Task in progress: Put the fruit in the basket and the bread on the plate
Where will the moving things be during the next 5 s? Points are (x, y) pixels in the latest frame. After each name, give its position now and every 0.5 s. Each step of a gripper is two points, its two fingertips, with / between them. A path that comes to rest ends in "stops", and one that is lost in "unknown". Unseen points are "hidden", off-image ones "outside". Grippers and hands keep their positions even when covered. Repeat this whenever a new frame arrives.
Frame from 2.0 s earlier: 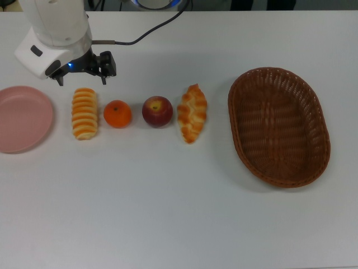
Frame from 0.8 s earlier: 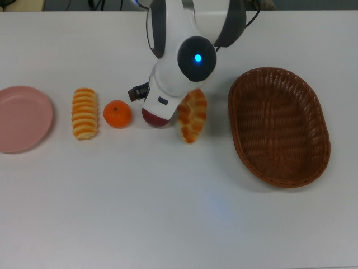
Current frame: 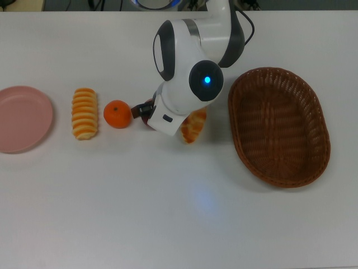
red apple: (156, 114) (196, 108) (252, 95) (247, 106) (245, 110) stops
orange: (117, 114) (117, 114) (117, 114) (117, 114) (117, 114) (117, 114) (117, 114) hidden (181, 118) (243, 141) (256, 137)
brown wicker basket: (279, 127) (279, 127) (278, 127) (276, 127) (275, 127) (275, 127) (275, 127) (275, 127) (275, 127) (273, 128) (272, 128)
gripper: (141, 114)/(167, 107) (179, 107)/(207, 98) (242, 95)/(264, 87) (230, 103)/(258, 96) (153, 97)/(189, 96) (96, 105)/(129, 106) (95, 111)/(127, 110) (99, 113)/(125, 112) (170, 117)/(197, 111) (237, 145)/(262, 137) (233, 146)/(263, 137)

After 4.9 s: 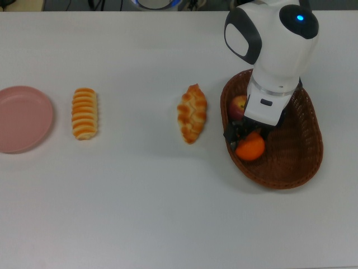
orange: (250, 146) (273, 113) (275, 117) (274, 121) stops
pointed braided bread: (192, 114) (192, 114) (192, 114) (192, 114) (190, 114) (175, 118) (89, 112) (12, 108) (16, 114) (18, 117) (18, 117)
gripper: (234, 147)/(261, 138) (209, 131)/(243, 124) (160, 118)/(190, 109) (175, 119)/(199, 110) (180, 117)/(190, 114) (169, 120)/(174, 118) (77, 113)/(83, 113) (1, 106)/(6, 107) outside/(20, 111) (39, 113)/(76, 112) (85, 120)/(118, 115)

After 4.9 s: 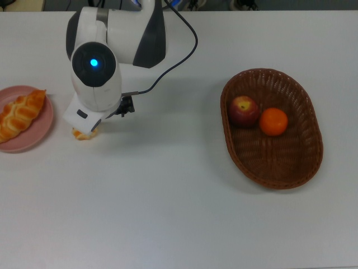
striped bread roll: (84, 114) (84, 114) (88, 113) (84, 114) (40, 102) (8, 102) (7, 111) stops
gripper: (87, 119)/(120, 114) (79, 120)/(110, 116) (85, 120)/(99, 119) (85, 120)/(91, 120) (23, 100)/(30, 101) outside outside/(14, 110) outside/(32, 108) (53, 96)/(95, 96) (54, 89)/(95, 88) (52, 88)/(93, 88)

